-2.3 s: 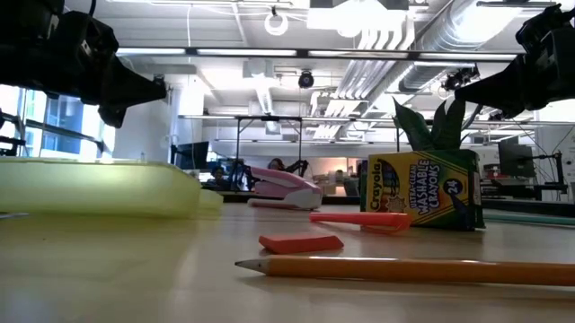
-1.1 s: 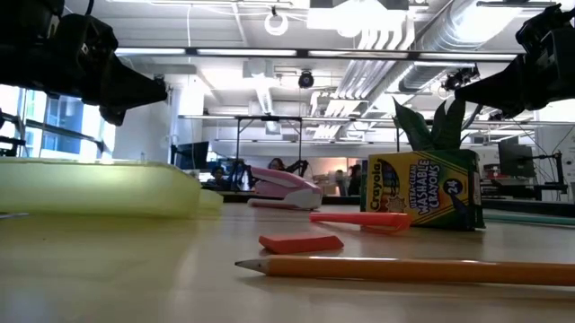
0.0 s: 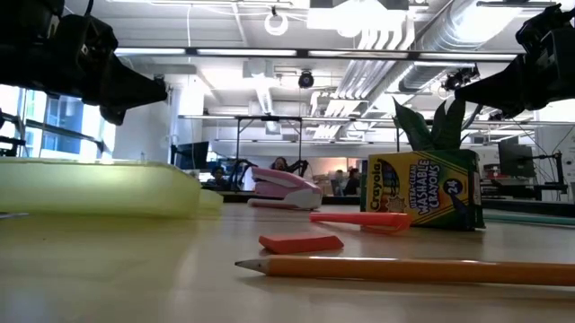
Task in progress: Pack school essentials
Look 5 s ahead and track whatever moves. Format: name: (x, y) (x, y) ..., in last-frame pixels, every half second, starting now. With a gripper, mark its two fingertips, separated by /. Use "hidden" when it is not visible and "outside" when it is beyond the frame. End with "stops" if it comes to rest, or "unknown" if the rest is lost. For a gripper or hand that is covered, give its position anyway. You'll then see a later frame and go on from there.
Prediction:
robot's left gripper: (167, 94)/(166, 91) (169, 90)/(170, 87) (174, 100)/(177, 99) (176, 130)/(181, 130) (161, 145)/(178, 147) (163, 164)/(180, 167) (166, 173)/(180, 178) (167, 182)/(181, 187) (166, 191)/(180, 196) (168, 195)/(183, 199) (169, 198)/(182, 197)

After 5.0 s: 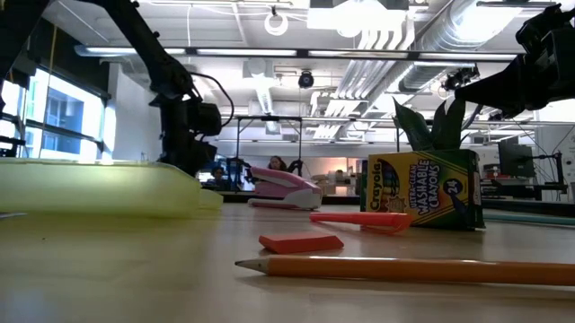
blue and yellow sticky note pad: hidden hidden hidden hidden hidden (185, 166) (157, 126) (131, 127) (111, 155) (103, 172) hidden
robot's left gripper: (169, 198)/(181, 197) (171, 195)/(182, 192) (174, 195)/(182, 196) (174, 197)/(180, 201) (177, 196)/(182, 199) (175, 164)/(179, 164) (172, 128)/(160, 117) (137, 150)/(110, 139) (136, 168)/(110, 161) (135, 176)/(102, 171) (146, 172)/(114, 167)

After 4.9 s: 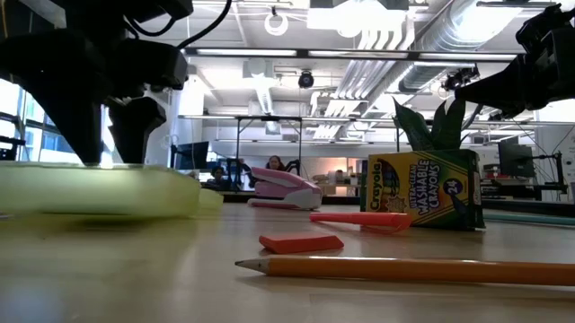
robot's left gripper: (144, 174)/(110, 170) (160, 148)/(133, 142) (201, 81)/(187, 72) (228, 50)/(215, 30) (233, 69)/(221, 56) (222, 84)/(209, 76) (216, 58)/(201, 45) (215, 54)/(206, 45) stops
robot's right gripper: (454, 94)/(454, 94) (454, 94)/(454, 94) (454, 94)/(454, 94) (454, 94)/(454, 94) (454, 93)/(454, 93) (452, 83)/(452, 83) (455, 48)/(455, 48) (480, 85)/(480, 85) (559, 140)/(560, 144) outside outside

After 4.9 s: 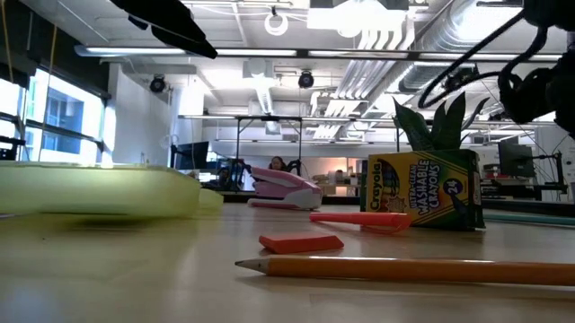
teal pencil with red eraser cap: (534, 218) (534, 218) (534, 218) (534, 214) (534, 209) (498, 171) (439, 112) hidden hidden (279, 14) (279, 14)
robot's left gripper: (215, 55)/(207, 44) (215, 55)/(207, 44) (215, 55)/(207, 44) (215, 55)/(205, 42) (215, 55)/(205, 43) (215, 55)/(205, 43) (209, 62)/(200, 50) (214, 55)/(201, 37) outside outside outside
robot's right gripper: outside outside outside outside outside (572, 210)/(573, 210) (479, 131)/(480, 131) (363, 62)/(363, 63) outside (282, 23)/(282, 24) (280, 25)/(280, 26)

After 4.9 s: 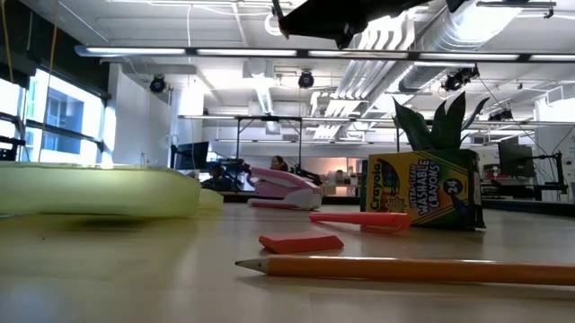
teal pencil with red eraser cap: (279, 14) (279, 14) (271, 23) (229, 44) (156, 76) (101, 107) (90, 133) hidden hidden hidden hidden
robot's left gripper: outside outside outside (252, 29)/(252, 29) (175, 84)/(174, 83) (102, 122)/(102, 122) (91, 153)/(90, 153) (85, 182)/(84, 182) (102, 176)/(92, 176) (140, 112)/(133, 107) (188, 76)/(185, 69)
robot's right gripper: (280, 26)/(280, 26) (281, 28)/(281, 29) (282, 33)/(284, 40) (299, 30)/(303, 43) (310, 29)/(315, 41) (311, 33)/(317, 45) (312, 34)/(317, 45) (312, 34)/(317, 46) (312, 36)/(318, 47) (315, 38)/(320, 50) (318, 24)/(322, 37)

